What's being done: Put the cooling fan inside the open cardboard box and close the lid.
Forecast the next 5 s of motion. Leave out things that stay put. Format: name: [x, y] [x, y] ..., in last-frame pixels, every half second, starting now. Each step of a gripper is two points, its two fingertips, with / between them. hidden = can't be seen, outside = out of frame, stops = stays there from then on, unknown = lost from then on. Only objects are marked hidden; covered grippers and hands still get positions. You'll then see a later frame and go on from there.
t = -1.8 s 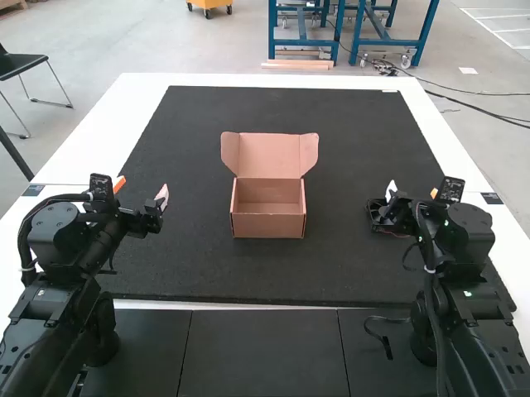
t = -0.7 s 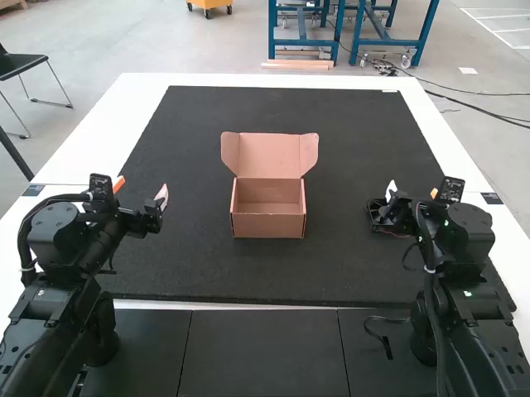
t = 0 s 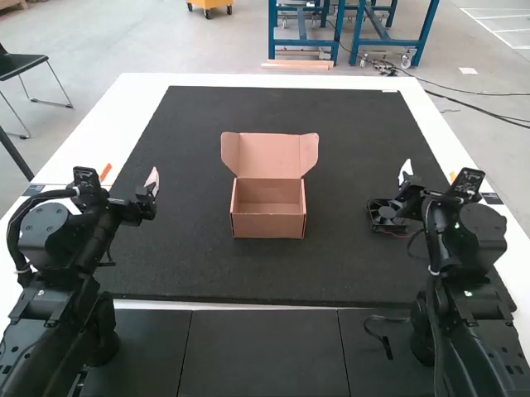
robot's left gripper: [110, 171]/[153, 173] [110, 135]/[153, 134] [139, 150]/[176, 151] [177, 162]/[210, 170] [176, 149]/[210, 161] [179, 152]/[212, 164] [190, 156]/[222, 167] [204, 158]/[234, 170] stops
robot's right gripper: [408, 166]/[450, 174] [409, 138]/[452, 146] [398, 159]/[440, 165] [390, 180]/[430, 185] [414, 193]/[453, 192] [402, 197]/[438, 196] [396, 196]/[431, 197] [398, 198]/[432, 199] [402, 209]/[436, 210] [402, 219]/[437, 221] [407, 219]/[419, 220]

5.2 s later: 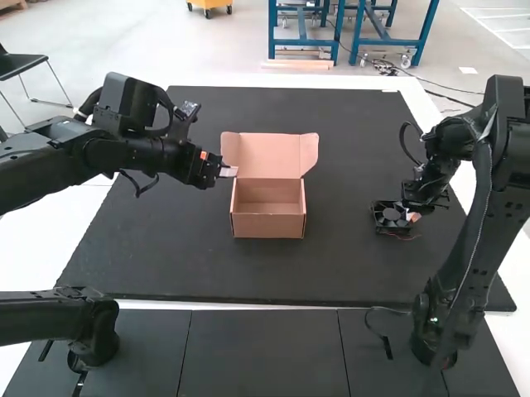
black cooling fan: [391, 218] [390, 213] [393, 196] [382, 197] [350, 201] [310, 209] [290, 211] [270, 200] [260, 191] [266, 185] [269, 185]
robot's left gripper: [203, 158]/[234, 169] [200, 165]/[230, 176] [189, 167]/[222, 178] [177, 178]/[211, 190] [176, 178]/[211, 191] [178, 175]/[212, 187] [180, 168]/[214, 179] [181, 162]/[216, 173] [181, 162]/[216, 171] [179, 165]/[214, 173] [177, 169]/[212, 178]
robot's right gripper: [410, 219]/[410, 219] [409, 214]/[409, 214] [412, 194]/[412, 194] [404, 196]/[404, 196] [375, 201]/[375, 201] [334, 209]/[334, 209] [314, 208]/[314, 208] [292, 201]/[292, 201] [279, 190]/[279, 190] [282, 184]/[282, 184] [289, 181]/[289, 181]

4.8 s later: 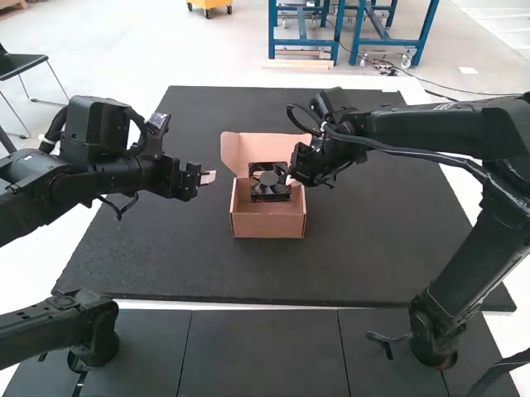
black cooling fan: [269, 182] [269, 189] [270, 196] [270, 203] [271, 206] [272, 210] stops
robot's left gripper: [177, 166]/[213, 174] [178, 172]/[213, 180] [176, 172]/[212, 180] [173, 171]/[209, 178] [174, 167]/[209, 174] [177, 151]/[213, 156] [167, 141]/[204, 143] [168, 147]/[205, 150] [173, 138]/[209, 141] [173, 138]/[209, 140] [177, 145]/[212, 147]
robot's right gripper: [290, 182]/[290, 182] [288, 185]/[288, 185] [289, 190]/[289, 190] [288, 202]/[289, 202] [272, 188]/[294, 195] [270, 131]/[293, 139] [311, 136]/[335, 138] [308, 135]/[341, 134] [300, 137]/[331, 137] [297, 134]/[328, 134] [297, 137]/[327, 138]

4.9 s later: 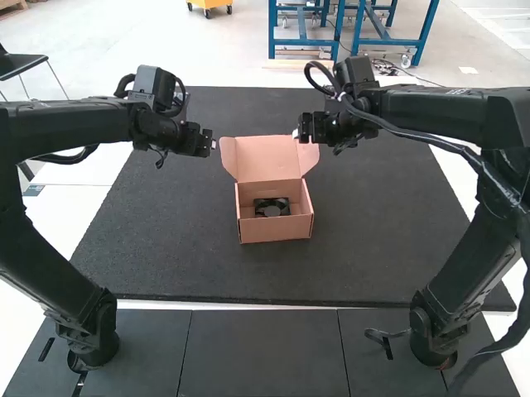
robot's left gripper: [177, 143]/[211, 145] [179, 147]/[213, 149] [179, 143]/[214, 145] [180, 141]/[214, 144] [184, 142]/[218, 145] [186, 144]/[220, 147] [196, 141]/[229, 145] [196, 143]/[229, 147] [196, 150]/[229, 154] [198, 154]/[231, 157] [199, 158]/[232, 161]
robot's right gripper: [296, 138]/[327, 138] [299, 134]/[330, 135] [299, 144]/[326, 145] [304, 139]/[316, 140] [306, 140]/[313, 140] [308, 139]/[308, 139] [308, 140]/[308, 140] [309, 143]/[309, 143] [309, 148]/[309, 148] [308, 153]/[308, 153] [307, 161]/[307, 161]

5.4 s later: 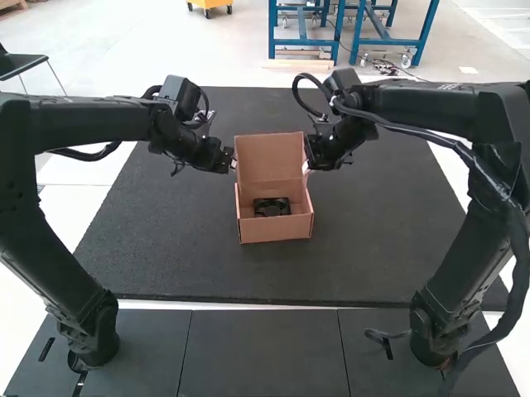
cardboard box with hinged lid: [273, 188] [273, 191] [273, 194] [274, 197] [274, 198] [274, 198] [274, 198] [274, 198] [274, 202] [274, 208] [274, 211]
robot's left gripper: [202, 164]/[234, 167] [203, 174]/[235, 177] [202, 183]/[234, 186] [201, 183]/[233, 186] [199, 177]/[231, 180] [186, 162]/[220, 163] [197, 145]/[230, 146] [209, 144]/[242, 147] [216, 166]/[248, 171] [216, 185]/[248, 190] [224, 199]/[254, 207]
robot's right gripper: [305, 171]/[305, 171] [304, 183]/[304, 183] [305, 194]/[305, 194] [309, 201]/[309, 201] [305, 207]/[321, 203] [303, 190]/[327, 183] [316, 154]/[343, 144] [329, 166]/[358, 156] [331, 169]/[360, 160] [333, 174]/[361, 165] [335, 174]/[364, 165]

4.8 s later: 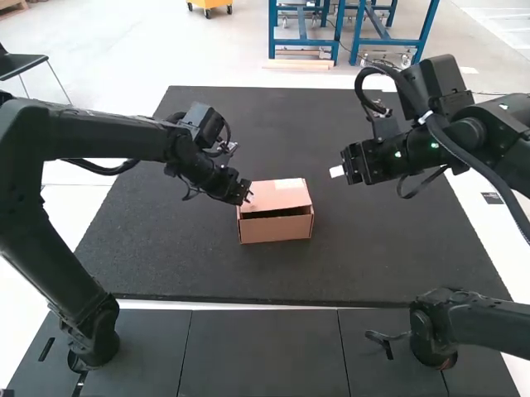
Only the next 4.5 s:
robot's left gripper: [220, 194]/[251, 201] [226, 204]/[255, 212] [218, 164]/[249, 170] [196, 119]/[231, 125] [148, 125]/[187, 132] [127, 141]/[168, 146] [129, 161]/[167, 168] [119, 175]/[159, 178] [123, 188]/[163, 191] [123, 187]/[163, 191]
robot's right gripper: [334, 173]/[363, 164] [335, 175]/[364, 166] [336, 166]/[366, 159] [335, 141]/[372, 134] [377, 120]/[419, 121] [388, 149]/[429, 152] [389, 165]/[430, 166] [383, 180]/[423, 182] [384, 190]/[422, 193] [384, 190]/[423, 193]

